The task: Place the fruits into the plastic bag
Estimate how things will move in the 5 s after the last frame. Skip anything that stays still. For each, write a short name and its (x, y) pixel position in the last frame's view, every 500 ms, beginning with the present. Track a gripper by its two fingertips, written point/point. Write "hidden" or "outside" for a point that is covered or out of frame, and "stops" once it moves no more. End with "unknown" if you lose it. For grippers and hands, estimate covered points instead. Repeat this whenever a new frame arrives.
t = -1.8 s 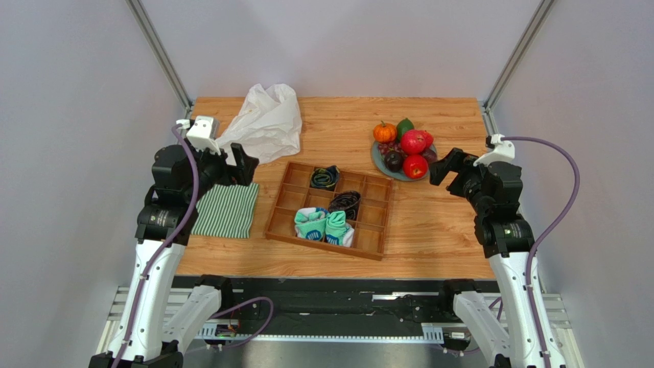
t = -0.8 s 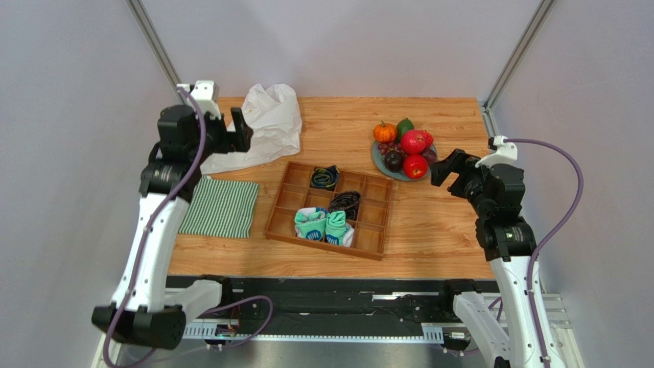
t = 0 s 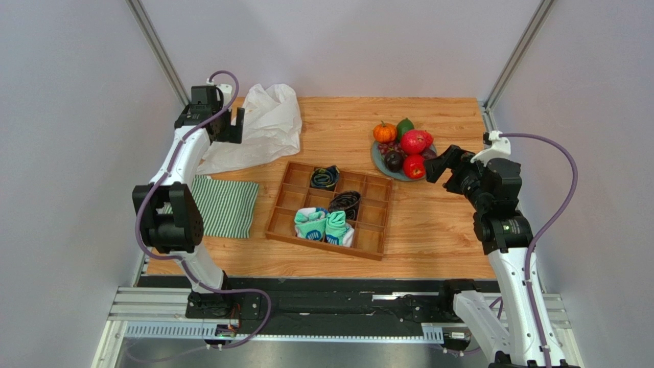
white plastic bag: (257, 132) (257, 131) (260, 125) (276, 115) (282, 118) (281, 112) (281, 112) (282, 117) (293, 124) (301, 134) (305, 146)
left gripper: (242, 108)/(228, 109) (240, 125)/(232, 125) (243, 131)/(241, 130) (263, 115)/(262, 113) (269, 119)/(268, 117) (265, 115)/(264, 113) (266, 115)/(265, 113) (270, 109)/(252, 93) (274, 117)/(252, 87) (277, 131)/(266, 100) (285, 146)/(285, 114)
right gripper: (428, 181)/(425, 162) (428, 180)/(423, 162) (412, 180)/(404, 163) (349, 186)/(335, 169) (292, 190)/(276, 167) (263, 165)/(279, 137) (266, 143)/(286, 129) (295, 135)/(296, 131) (318, 139)/(317, 135) (326, 150)/(324, 148) (329, 163)/(328, 161)

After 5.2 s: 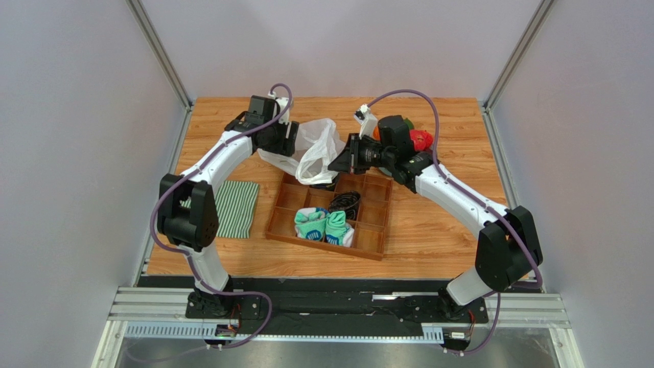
white plastic bag: (308, 151) (306, 153) (304, 155) (288, 134) (283, 160) (286, 157) (291, 166) (293, 170) (293, 171) (294, 172) (290, 176)
left gripper: (290, 154)/(296, 123) (286, 155)/(293, 126) (276, 151)/(279, 146) (258, 139)/(258, 133) (263, 159)/(262, 156) (270, 161)/(269, 158) (270, 161)/(269, 159) (270, 162)/(269, 159) (271, 162)/(270, 160) (273, 165)/(268, 160) (271, 154)/(229, 132)
right gripper: (329, 169)/(328, 167) (328, 172)/(327, 170) (328, 173)/(327, 171) (332, 170)/(331, 168) (338, 156)/(337, 154) (348, 154)/(333, 146) (329, 168)/(307, 151) (304, 170)/(282, 158) (281, 159)/(272, 153) (272, 155)/(271, 153) (271, 163)/(270, 161)

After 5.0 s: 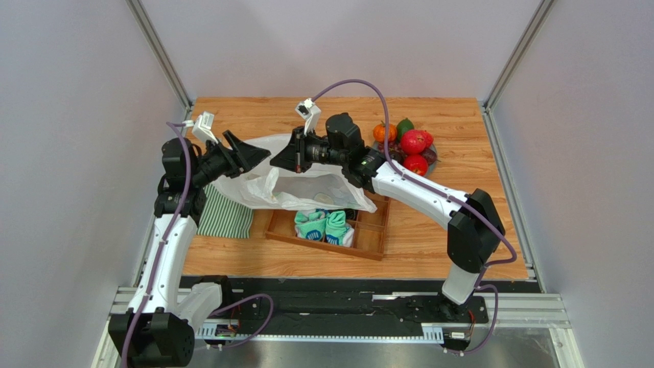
white plastic bag: (290, 176) (290, 177) (290, 175) (290, 159) (282, 159) stops
red apple: (413, 142) (413, 142) (413, 142) hidden (413, 142) (413, 142) (414, 144) (416, 146) (415, 146) (410, 144) (345, 130)
left gripper: (271, 153)/(228, 131) (273, 154)/(235, 133) (274, 158)/(271, 155) (261, 134)/(260, 132) (261, 143)/(260, 141) stops
right gripper: (271, 164)/(270, 162) (271, 175)/(267, 171) (299, 183)/(280, 173) (370, 154)/(358, 135) (403, 151)/(416, 152) (407, 144)/(422, 149) (409, 140)/(425, 145) (411, 138)/(426, 143) (412, 139)/(426, 144) (407, 137)/(421, 142) (355, 146)/(338, 132)

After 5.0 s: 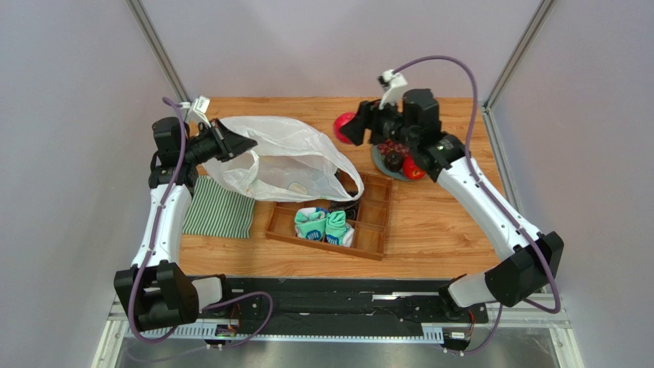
white plastic bag: (282, 159) (282, 159) (280, 156) (266, 141) (270, 135) (286, 132) (292, 131) (296, 133) stops
red apple: (347, 128) (291, 182) (278, 157) (266, 144) (289, 139) (309, 145) (308, 136) stops
left gripper: (257, 143)/(256, 141) (257, 142)/(256, 140) (265, 138)/(264, 136) (271, 124)/(270, 122) (268, 122)/(267, 120) (270, 124)/(269, 122) (271, 125)/(270, 123) (271, 134)/(270, 132) stops
right gripper: (358, 144)/(340, 130) (298, 191)/(283, 184) (282, 170)/(270, 158) (278, 158)/(266, 137) (289, 150)/(284, 133) (303, 149)/(313, 143) (307, 148)/(322, 146) (318, 158)/(308, 150) (360, 159)/(347, 148) (407, 166)/(424, 171) (411, 171)/(428, 176)

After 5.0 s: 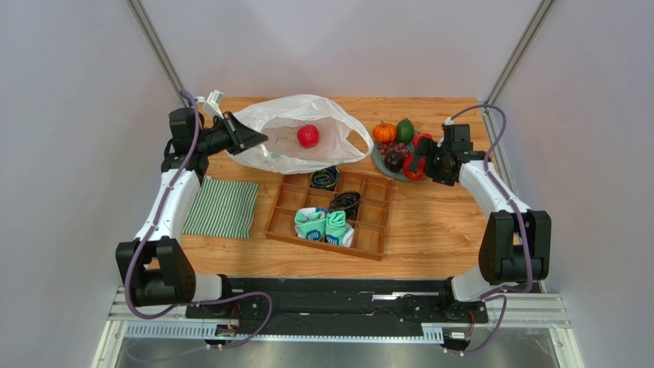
red tomato: (415, 168) (415, 169) (416, 169) (416, 168) (411, 159) (358, 136) (317, 155) (294, 138) (287, 140) (280, 137) (280, 137)
right gripper: (411, 171)/(428, 176) (409, 163)/(426, 169) (407, 163)/(426, 170) (409, 162)/(426, 169) (403, 155)/(421, 163) (348, 135)/(362, 148) (308, 154)/(322, 161) (286, 140)/(299, 146) (278, 146)/(293, 150) (278, 149)/(295, 151) (286, 156)/(304, 156)

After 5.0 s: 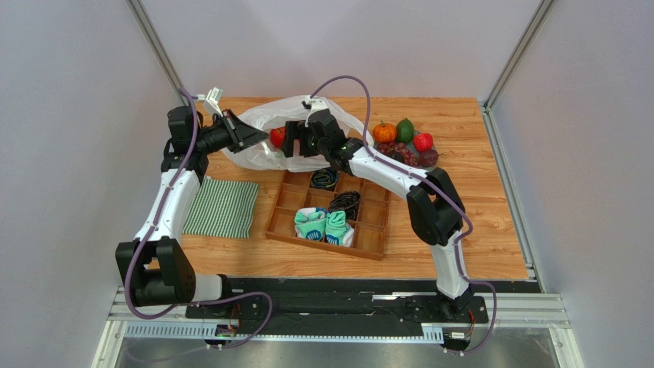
dark purple plum: (393, 160) hidden hidden (393, 160) (393, 160) (393, 160) (393, 158) (388, 149) (330, 138) (290, 138) (285, 144)
right gripper: (286, 156)/(305, 156) (328, 166)/(347, 166) (364, 163)/(382, 165) (376, 160)/(396, 165) (376, 157)/(400, 164) (377, 159)/(400, 164) (382, 158)/(400, 163) (379, 148)/(395, 154) (321, 137)/(334, 147) (282, 137)/(293, 149) (273, 149)/(292, 153)

